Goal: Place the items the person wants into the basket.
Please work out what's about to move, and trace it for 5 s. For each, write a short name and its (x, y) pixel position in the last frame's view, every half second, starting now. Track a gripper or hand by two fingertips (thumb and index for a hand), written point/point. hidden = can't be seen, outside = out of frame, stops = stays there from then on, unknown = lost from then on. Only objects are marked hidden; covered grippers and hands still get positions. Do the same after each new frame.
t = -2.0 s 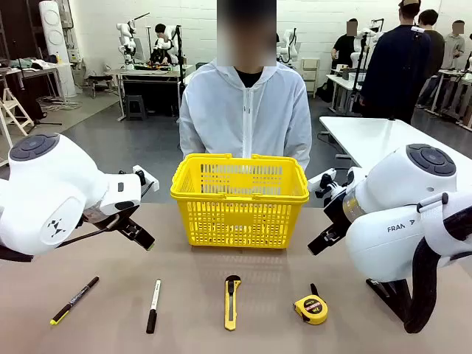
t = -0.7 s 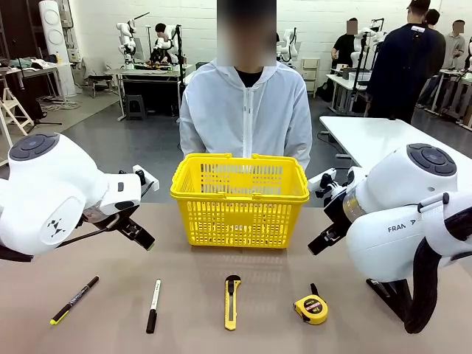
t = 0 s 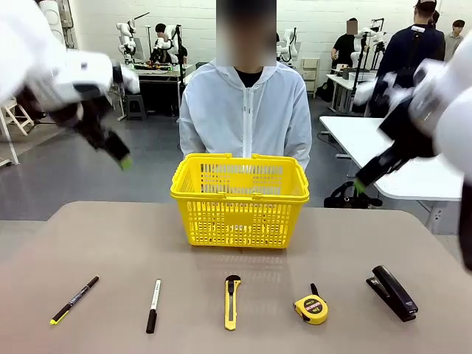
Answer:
hand on the right: outside outside outside outside outside outside (383, 182)/(393, 187) (371, 206)/(384, 226) (365, 208)/(382, 228) (361, 207)/(378, 226) (359, 209)/(373, 227)
robot's left gripper: (130, 174)/(105, 156) (127, 130)/(101, 113) (88, 125)/(69, 114) outside outside stops
robot's right gripper: (380, 174)/(350, 192) (402, 125)/(366, 144) (434, 140)/(406, 152) outside outside outside outside outside outside (445, 204)/(414, 204) (415, 247)/(385, 250)

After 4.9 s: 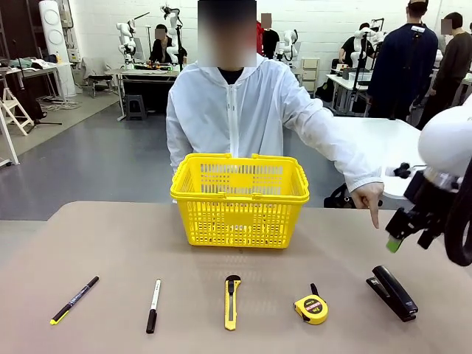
hand on the right: (360, 207)/(377, 227) (355, 218)/(360, 225) outside outside outside outside outside outside outside outside outside
robot's right gripper: (420, 240)/(390, 243) (404, 261)/(376, 266) (407, 272)/(380, 278) (408, 278)/(381, 285) (411, 279)/(384, 286) (411, 280)/(385, 287) (409, 279)/(386, 287) (409, 281)/(387, 291) (409, 281)/(387, 291) (395, 293)/(395, 293) (397, 293)/(389, 297)

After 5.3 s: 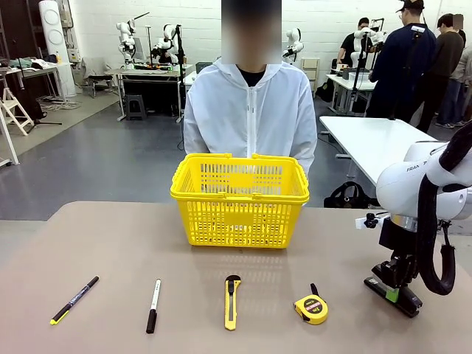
black stapler: (393, 292) (407, 252) (369, 182) (270, 168) (251, 192) (248, 209) (247, 224) (247, 233) stops
robot's right gripper: (397, 292)/(389, 295) (413, 263)/(405, 266) (387, 165)/(379, 169) (279, 163)/(274, 169) (253, 188)/(250, 194) (253, 200)/(250, 206) (256, 191)/(249, 204) (257, 187)/(249, 202) (332, 125)/(315, 136) outside outside

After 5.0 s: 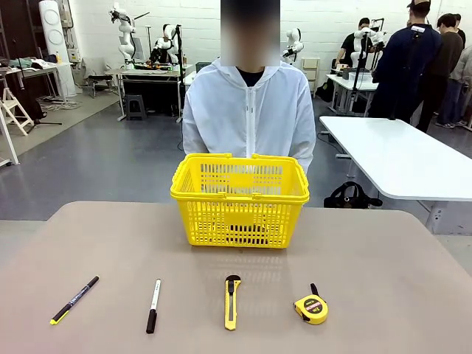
hand on the left: outside outside outside (162, 162)/(155, 171) (104, 197)/(93, 212) (101, 217)/(91, 234) (98, 219)/(88, 237) (102, 219)/(92, 237) (109, 216)/(99, 233) (117, 213)/(106, 225) (122, 212)/(110, 219)
robot's left gripper: outside outside outside outside outside outside (13, 151)/outside (65, 231)/(42, 216) (74, 276)/(51, 261) (90, 283)/(66, 267) (95, 289)/(72, 273)

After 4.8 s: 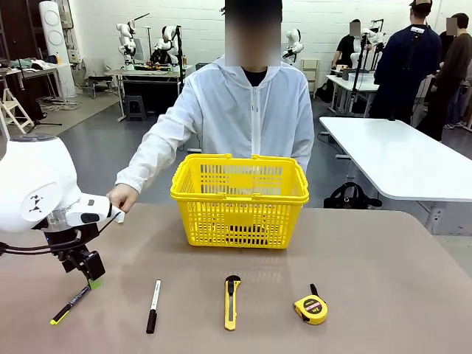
black and yellow highlighter pen: (74, 300) (74, 300) (74, 300) (74, 300) (74, 300) (73, 299) (72, 299) (68, 260) (63, 211) (73, 172) (146, 169)
robot's left gripper: (94, 287)/(71, 272) (95, 288)/(72, 272) (97, 291)/(74, 275) (96, 299)/(74, 284) (86, 296)/(85, 295) (90, 294)/(83, 289) (88, 292)/(85, 290) (76, 239)/(74, 237) (78, 169)/(76, 168) (79, 169)/(76, 167) (152, 165)/(150, 163)

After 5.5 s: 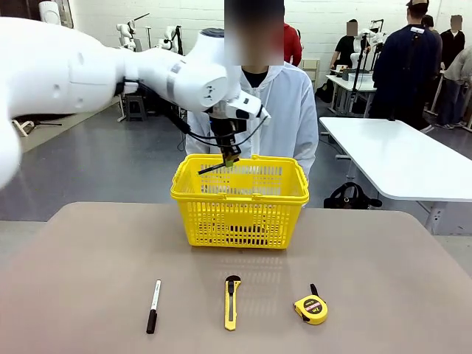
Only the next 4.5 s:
black and yellow highlighter pen: (218, 167) (226, 176) (225, 194) (226, 216) (228, 228) stops
robot's left gripper: (225, 165)/(223, 163) (237, 175)/(236, 173) (234, 184)/(233, 182) (238, 187)/(229, 173) (238, 187)/(229, 173) (239, 186)/(229, 171) (219, 161)/(209, 145) (128, 146)/(111, 125) (21, 210)/(7, 184) outside

